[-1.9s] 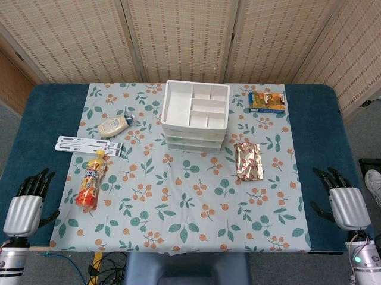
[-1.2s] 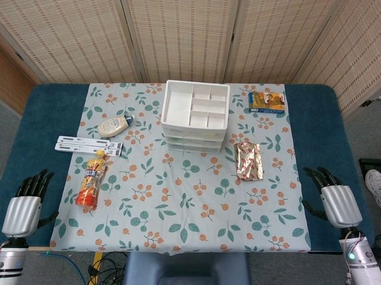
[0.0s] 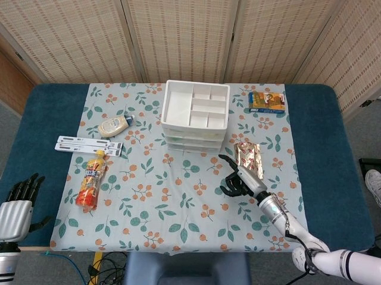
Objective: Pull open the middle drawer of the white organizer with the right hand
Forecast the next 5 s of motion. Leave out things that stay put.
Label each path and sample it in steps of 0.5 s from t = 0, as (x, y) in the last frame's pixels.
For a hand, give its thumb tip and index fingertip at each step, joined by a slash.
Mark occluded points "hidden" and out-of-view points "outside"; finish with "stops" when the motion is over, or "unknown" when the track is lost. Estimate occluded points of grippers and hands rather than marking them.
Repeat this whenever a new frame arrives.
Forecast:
right hand: (221, 186)/(219, 156) (205, 178)/(204, 152) (195, 170)/(196, 147) (188, 166)/(189, 144) (185, 163)/(185, 143) (184, 163)/(183, 143) (187, 166)/(184, 148) (189, 174)/(184, 154) (202, 172)/(195, 148) (210, 167)/(204, 142) (210, 166)/(205, 141)

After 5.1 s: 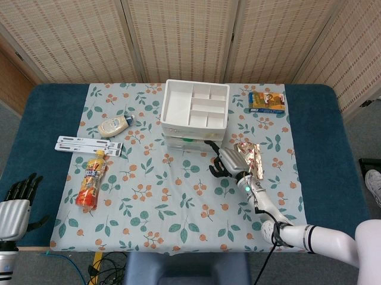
clear plastic drawer: (193, 132) (193, 132) (193, 138) (192, 148) (192, 155) (193, 160) stops
green ball: (188, 136) (189, 137) (189, 141) (187, 152) (185, 161) (183, 166) (174, 168) stops
small white cap: hidden hidden hidden (196, 148) (196, 155) (198, 160) (198, 160) (198, 160) (198, 160) hidden hidden
small black round object: hidden hidden hidden (172, 138) (172, 146) (173, 151) stops
left hand: (48, 216)/(42, 176) (47, 217)/(42, 177) (49, 217)/(42, 176) (49, 217)/(43, 177) (49, 217)/(43, 177) (50, 217)/(44, 177) (50, 217)/(44, 176) (49, 218)/(42, 178) (46, 219)/(39, 179) (44, 219)/(36, 180) (43, 219)/(35, 180)
right hand: (210, 166)/(205, 141) (209, 163)/(203, 142) (210, 165)/(204, 148) (210, 174)/(203, 160) (213, 183)/(205, 169) (217, 188)/(208, 171) (219, 190)/(207, 163) (215, 183)/(202, 163) (207, 170)/(195, 156) (200, 166)/(189, 154) (198, 165)/(189, 154)

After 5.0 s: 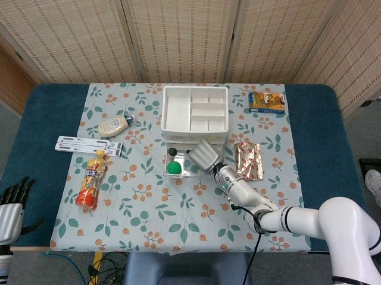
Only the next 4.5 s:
left hand: (43, 219)/(35, 180) (42, 220)/(34, 180) (42, 220)/(33, 180) (42, 220)/(32, 180) (42, 220)/(33, 180) (46, 219)/(38, 179) (50, 219)/(43, 179) (50, 219)/(42, 179) (51, 216)/(45, 176) (56, 214)/(51, 174)
right hand: (198, 165)/(189, 154) (197, 164)/(189, 155) (196, 163)/(192, 156) (196, 162)/(191, 156) (192, 159)/(185, 153) (215, 172)/(208, 166) (235, 188)/(228, 182) (241, 196)/(226, 182) (277, 191)/(269, 171) (308, 193)/(306, 169)

